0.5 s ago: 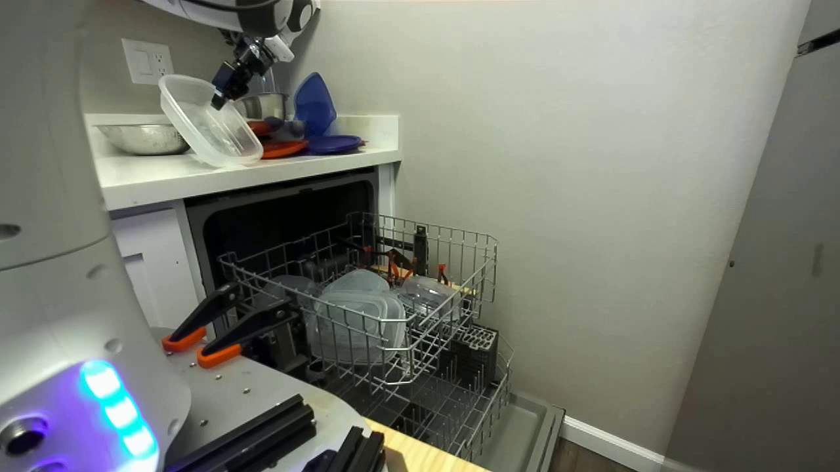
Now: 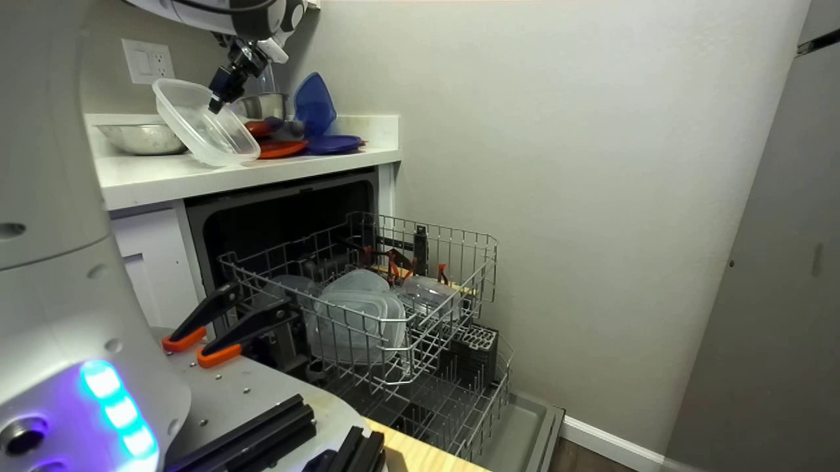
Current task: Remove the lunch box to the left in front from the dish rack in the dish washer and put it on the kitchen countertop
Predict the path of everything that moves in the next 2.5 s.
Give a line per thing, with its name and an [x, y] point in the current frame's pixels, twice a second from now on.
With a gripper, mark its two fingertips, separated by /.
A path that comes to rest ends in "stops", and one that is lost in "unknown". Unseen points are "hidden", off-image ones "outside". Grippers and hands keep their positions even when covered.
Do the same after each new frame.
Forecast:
clear plastic lunch box: [206, 123] [213, 132] [211, 152] stops
gripper: [212, 113]/[213, 113] [210, 116]/[212, 118] [205, 115]/[212, 120] [208, 107]/[217, 116] [213, 76]/[222, 86] [220, 58]/[230, 69]

